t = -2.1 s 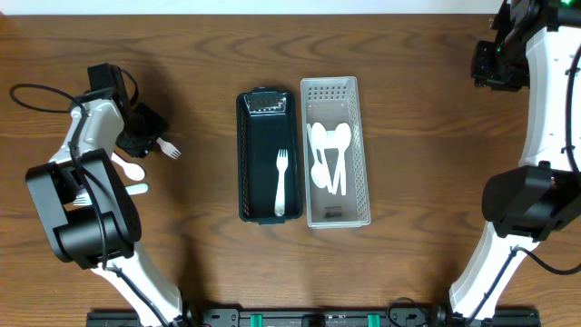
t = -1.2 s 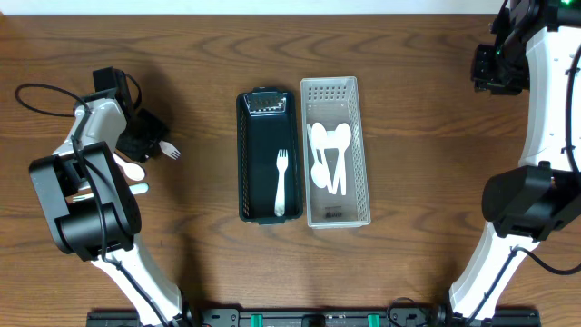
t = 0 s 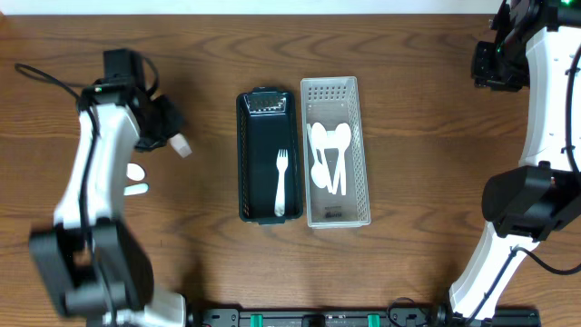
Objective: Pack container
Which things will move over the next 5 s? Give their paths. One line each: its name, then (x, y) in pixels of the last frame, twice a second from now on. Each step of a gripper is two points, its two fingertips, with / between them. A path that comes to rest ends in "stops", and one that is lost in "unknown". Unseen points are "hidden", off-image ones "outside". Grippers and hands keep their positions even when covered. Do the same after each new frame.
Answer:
white plastic fork: (168, 128) (260, 132) (269, 162) (268, 171) stops
mint green plastic fork: (111, 194) (111, 194) (111, 194) (111, 194) (111, 194) (111, 194) (111, 194) (111, 194) (111, 193) (112, 187) (117, 176)
robot's left gripper: (170, 130)/(172, 129) (260, 136)/(263, 136) (269, 168)/(277, 169) (235, 125)/(254, 127) (39, 188)/(64, 137) (69, 208)/(74, 164) (99, 213)/(105, 176) (95, 205)/(105, 168) (101, 202)/(109, 165) (106, 192)/(111, 173) (109, 184)/(110, 181)

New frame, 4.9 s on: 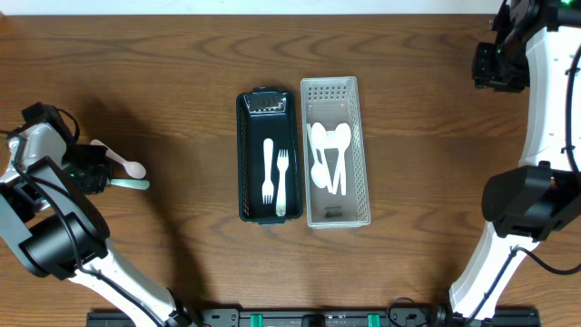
mint green plastic fork: (113, 182) (137, 152) (224, 116) (263, 145) (267, 164) stops
robot's left gripper: (110, 183)/(110, 181) (123, 167)/(124, 165) (233, 98)/(236, 98) (269, 142)/(271, 143) (254, 145)/(274, 151) (90, 98)/(123, 83) (102, 166)/(121, 144) (114, 170)/(129, 152) (120, 169)/(136, 151) (122, 167)/(134, 152) (125, 162)/(126, 161)

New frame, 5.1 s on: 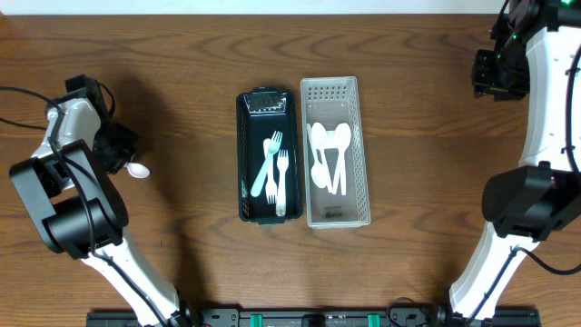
white plastic spoon: (121, 161) (159, 147) (227, 122) (257, 139) (256, 149) stops
robot's left gripper: (125, 164)/(126, 162) (144, 136)/(145, 135) (255, 114)/(257, 114) (260, 152)/(261, 153) (249, 128)/(270, 136) (150, 14)/(206, 17) (116, 24)/(171, 21) (112, 53)/(169, 47) (124, 141)/(183, 139) (135, 165)/(190, 165) (150, 204)/(200, 204)
robot's right gripper: (478, 94)/(495, 97) (478, 94)/(495, 97) (478, 94)/(496, 97) (478, 96)/(496, 99) (477, 79)/(495, 82) outside outside (474, 30)/(534, 41) (470, 129)/(527, 141) (457, 159)/(511, 169) (442, 220)/(492, 228)

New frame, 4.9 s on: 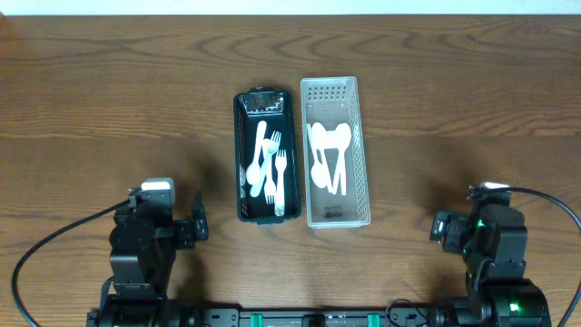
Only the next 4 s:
robot's left gripper: (147, 192)/(198, 193) (154, 222)/(202, 224) (154, 223)/(202, 224) (154, 223)/(202, 224) (154, 223)/(202, 224) (154, 223)/(202, 224) (150, 188)/(201, 190) (157, 183)/(206, 185) (157, 183)/(206, 185)
robot's right gripper: (444, 207)/(495, 215) (445, 226)/(497, 234) (443, 187)/(498, 190) (426, 181)/(477, 181) stops

